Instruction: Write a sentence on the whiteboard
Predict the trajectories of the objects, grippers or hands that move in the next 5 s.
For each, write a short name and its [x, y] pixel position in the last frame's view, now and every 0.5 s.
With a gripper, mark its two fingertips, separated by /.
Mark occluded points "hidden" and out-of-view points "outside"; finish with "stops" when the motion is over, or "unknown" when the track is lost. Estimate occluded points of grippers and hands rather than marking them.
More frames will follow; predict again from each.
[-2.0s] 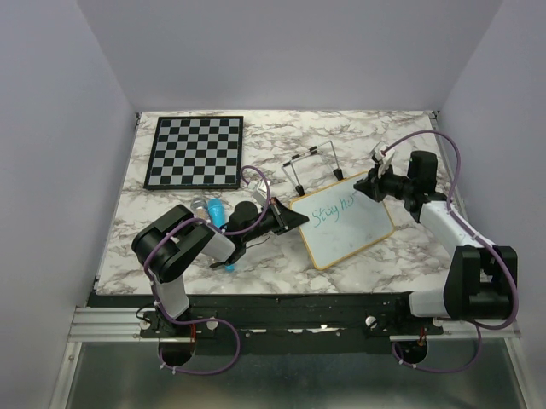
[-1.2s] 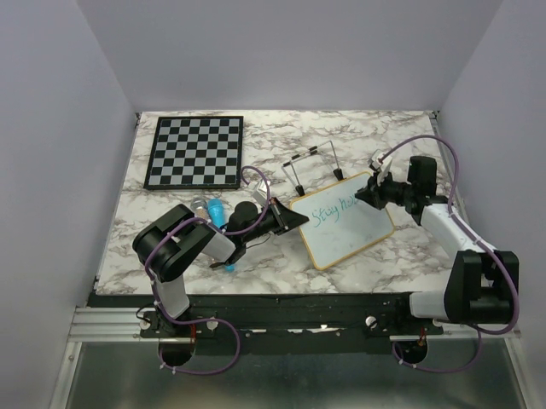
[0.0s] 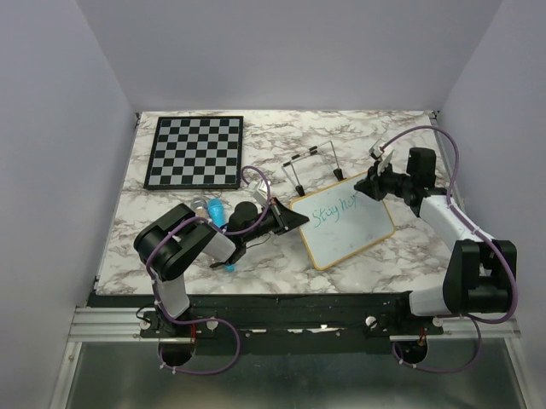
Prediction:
green-ink marker: [357, 187] [360, 184] [359, 191] [360, 191] [367, 188] [372, 188] [371, 190] [369, 192] [368, 191] [368, 188] [368, 185]
robot's right gripper: [356, 185]/[357, 184] [359, 182]/[361, 181] [358, 189]/[359, 188] [356, 191]/[357, 189] [368, 184]/[370, 183] [371, 186]/[373, 185] [370, 187]/[372, 185] [368, 189]/[369, 188] [367, 187]/[369, 186] [365, 184]/[366, 183] [367, 183]/[368, 182]

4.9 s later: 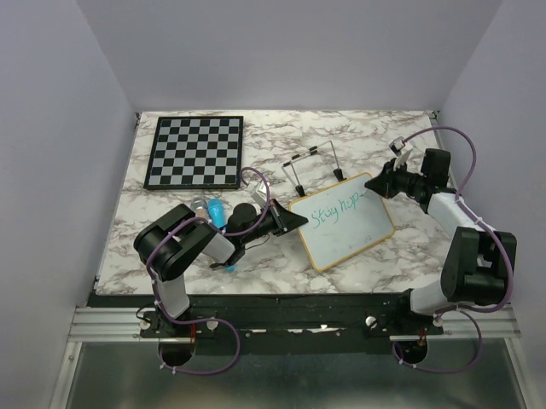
robot's right gripper: [367, 183]/[368, 183] [367, 178]/[368, 178] [364, 180]/[365, 179] [363, 186]/[365, 185] [366, 187]/[367, 186] [367, 183]/[369, 182] [371, 173]/[373, 172] [370, 173]/[371, 172] [367, 175]/[369, 174] [367, 181]/[369, 179] [367, 189]/[369, 188]

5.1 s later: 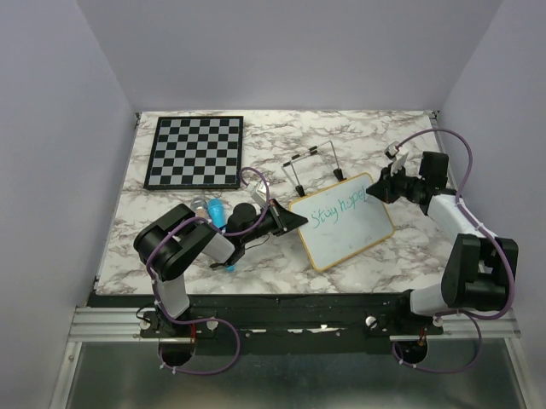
green-ink marker: [369, 192] [369, 192] [369, 190] [371, 181] stops
robot's right gripper: [367, 190]/[368, 189] [366, 191]/[368, 190] [367, 188]/[368, 187] [369, 179]/[370, 178] [370, 177]/[371, 176] [367, 179]/[369, 178] [371, 175]/[373, 174] [370, 176]/[372, 175] stops

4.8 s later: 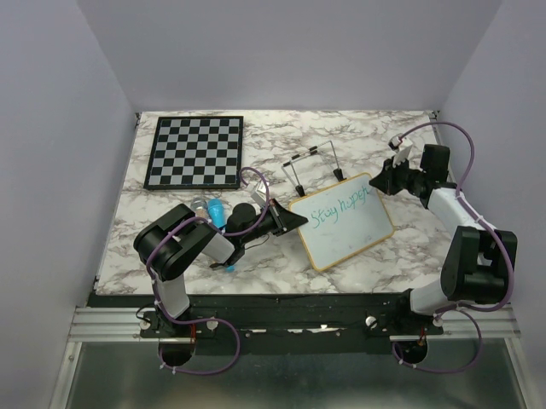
green-ink marker: [372, 183] [373, 179] [374, 179] [374, 183] [374, 180] [374, 176] [376, 178] [377, 182] [378, 178] [364, 199] [344, 234]
robot's right gripper: [371, 181]/[372, 180] [372, 177]/[374, 176] [372, 177]/[373, 176] [372, 182]/[374, 181] [375, 178]/[377, 177] [374, 172]/[376, 172] [374, 173]/[376, 172] [375, 181]/[377, 180] [381, 170]/[383, 169] [360, 205]/[361, 203] [341, 232]/[341, 229]

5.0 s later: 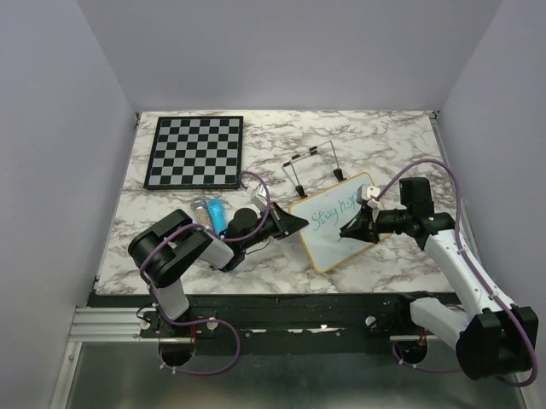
green-ink marker: [344, 234] [344, 234] [344, 234] [344, 233] [344, 229] [340, 230] [334, 232] [329, 235] [330, 239] stops
robot's right gripper: [341, 232]/[341, 229] [340, 233]/[340, 230] [340, 232]/[341, 230] [341, 231]/[341, 229] [341, 226]/[342, 223] [327, 235]/[327, 232] [328, 233]/[328, 230] [324, 235]/[324, 232] [325, 240]/[325, 238] [329, 243]/[329, 240] [326, 251]/[326, 248]

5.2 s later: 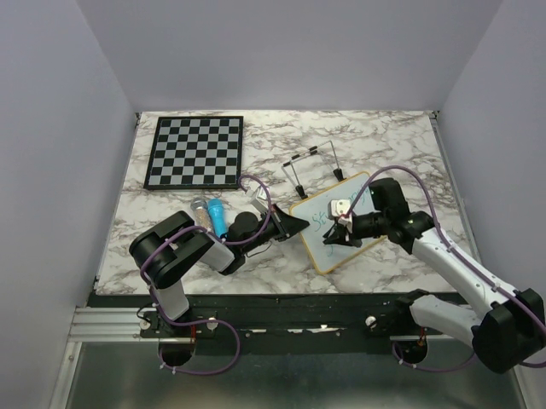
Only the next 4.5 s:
green-ink marker: [328, 241] [342, 225] [343, 228] [342, 228] [341, 232] [341, 235] [341, 235] [338, 237] stops
robot's right gripper: [323, 240]/[323, 237] [338, 224]/[338, 222] [339, 226]/[339, 224] [338, 227]/[338, 224] [338, 230]/[338, 228] [337, 233]/[337, 231] [337, 233]/[337, 231] [333, 235]/[333, 233] [332, 236]/[332, 233] [334, 242]/[334, 240]

